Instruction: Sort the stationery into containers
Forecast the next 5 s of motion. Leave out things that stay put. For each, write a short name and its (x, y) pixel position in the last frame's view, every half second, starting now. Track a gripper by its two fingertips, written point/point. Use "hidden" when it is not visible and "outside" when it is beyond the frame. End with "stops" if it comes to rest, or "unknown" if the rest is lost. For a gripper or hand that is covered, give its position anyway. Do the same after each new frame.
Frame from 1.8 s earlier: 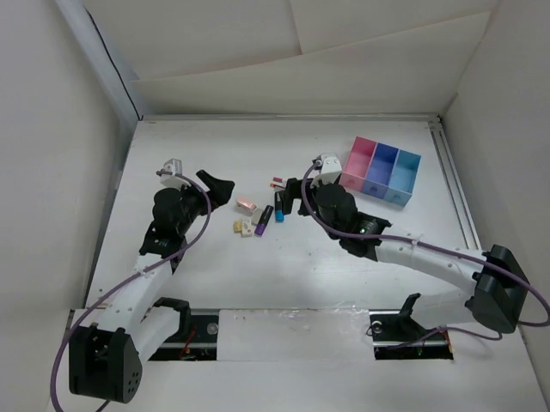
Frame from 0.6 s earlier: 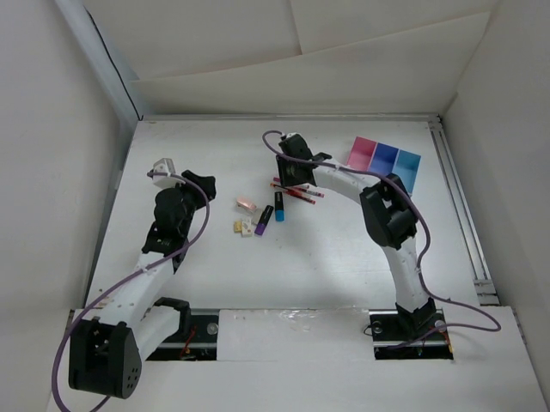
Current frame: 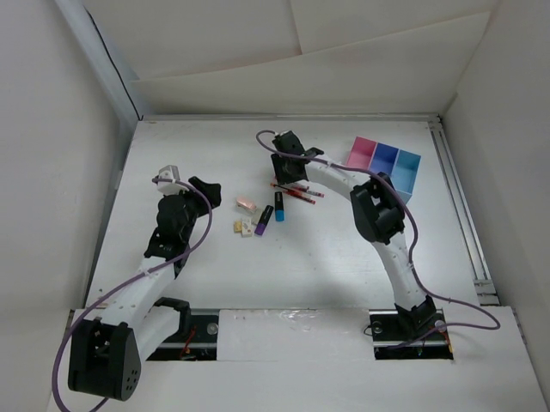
white and pink pen: (299, 187) (293, 180) (317, 156) (348, 136) (366, 150) (364, 155) (361, 160) (358, 164) stops
dark red pen: (294, 189) (297, 198) (294, 203) stops
red and black pen: (297, 195) (293, 201) (287, 206) (283, 210) stops
left gripper: (193, 177)/(220, 185) (195, 176)/(221, 185) (197, 177)/(224, 187) (201, 179)/(229, 188) (209, 183)/(241, 189) (207, 186)/(237, 189) (204, 188)/(233, 189) stops
right gripper: (279, 183)/(285, 180) (284, 178)/(290, 176) (313, 151)/(319, 151) (348, 128)/(353, 131) (363, 141)/(372, 148) (340, 156)/(349, 161) (316, 170)/(325, 174) (292, 185)/(302, 187) (289, 190)/(299, 192) (288, 194)/(298, 195) (288, 198)/(297, 199)

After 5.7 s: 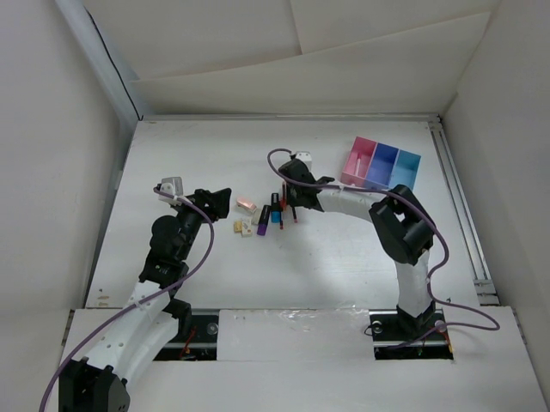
dark red pen: (292, 204) (291, 203) (291, 203) (291, 203) (327, 165) (350, 161) (356, 165) (361, 167) stops
right gripper: (287, 204)/(296, 205) (290, 202)/(297, 203) (285, 204)/(295, 205) (287, 206)/(292, 207) (324, 164)/(330, 166) (347, 157)/(353, 160) (351, 156)/(360, 162) (288, 189)/(298, 190) (283, 204)/(291, 205) (281, 200)/(289, 202) (280, 207)/(286, 208)

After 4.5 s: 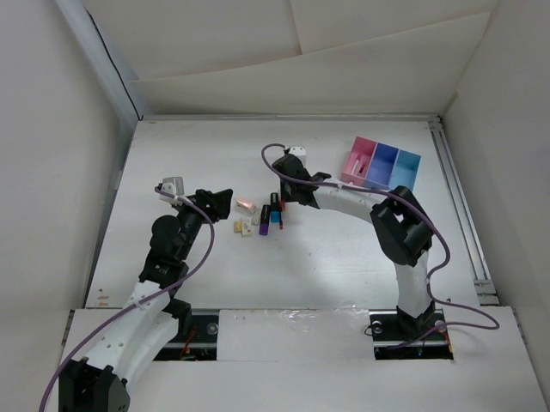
orange-red pen with clear cap: (284, 197) (284, 197) (299, 187) (329, 174) (359, 165) stops
red and black pen: (281, 210) (281, 210) (281, 210) (281, 210) (281, 210) (281, 210) (281, 210) (281, 210) (289, 204) (341, 155) (361, 162)
right gripper: (281, 200)/(289, 202) (280, 208)/(286, 209) (295, 192)/(301, 194) (324, 172)/(331, 176) (355, 155)/(364, 161) (327, 173)/(338, 179) (276, 209)/(285, 210) (275, 209)/(285, 210) (285, 204)/(291, 205) (338, 150)/(344, 153) (358, 152)/(366, 157)

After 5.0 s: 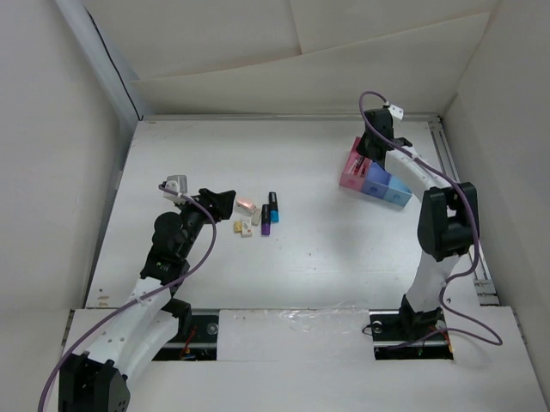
blue highlighter: (273, 207) (273, 207) (273, 207) (274, 207) (282, 199) (321, 166) (371, 161) (382, 175) stops
right gripper: (358, 152)/(366, 157) (352, 151)/(364, 160) (271, 196)/(282, 198) (268, 206)/(280, 207) (278, 198)/(288, 199) (317, 165)/(327, 169) (368, 156)/(378, 162) (372, 155)/(386, 167) (312, 180)/(324, 185) (262, 223)/(275, 224) (257, 224)/(272, 225)

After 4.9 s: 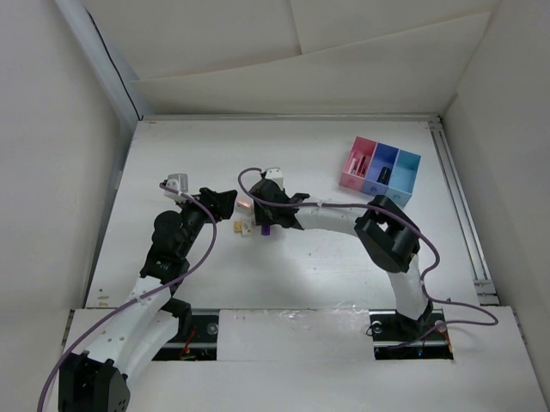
purple highlighter: (266, 220) (265, 219) (270, 218) (339, 174) (378, 162) (374, 172) stops
left gripper: (203, 188)/(236, 191) (203, 188)/(236, 191) (203, 188)/(236, 191) (203, 188)/(236, 191) (203, 187)/(237, 192) (202, 187)/(235, 192) (182, 193)/(204, 187) (177, 197)/(197, 188) (182, 196)/(204, 188) (205, 191)/(238, 196) (207, 190)/(242, 195)
right gripper: (257, 224)/(272, 225) (258, 223)/(271, 224) (264, 223)/(276, 223) (334, 173)/(344, 178) (371, 154)/(383, 163) (356, 156)/(371, 168) (265, 203)/(281, 200) (246, 208)/(258, 205) (257, 199)/(267, 199) (382, 138)/(391, 149) (391, 172)/(400, 181)

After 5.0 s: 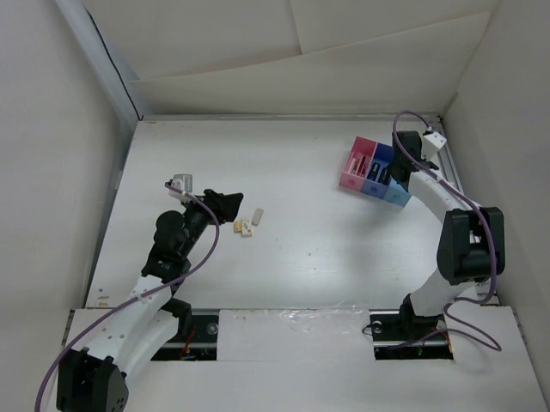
grey-white eraser: (257, 216) (257, 216) hidden hidden hidden hidden hidden hidden (401, 186) stops
left gripper: (207, 190)/(242, 195) (207, 190)/(242, 195) (202, 189)/(236, 192) (198, 189)/(232, 191) (198, 189)/(232, 191) (199, 189)/(234, 191) (201, 188)/(236, 191) (201, 188)/(236, 191) (196, 190)/(230, 190) (179, 195)/(201, 186) (184, 192)/(212, 189)
right gripper: (391, 172)/(400, 181) (388, 169)/(400, 184) (303, 205)/(317, 210) (251, 223)/(264, 223) (256, 217)/(265, 219) (345, 180)/(352, 186) (392, 163)/(400, 171) (369, 176)/(380, 183) (261, 239)/(275, 238) (239, 245)/(253, 243) (290, 197)/(301, 200)

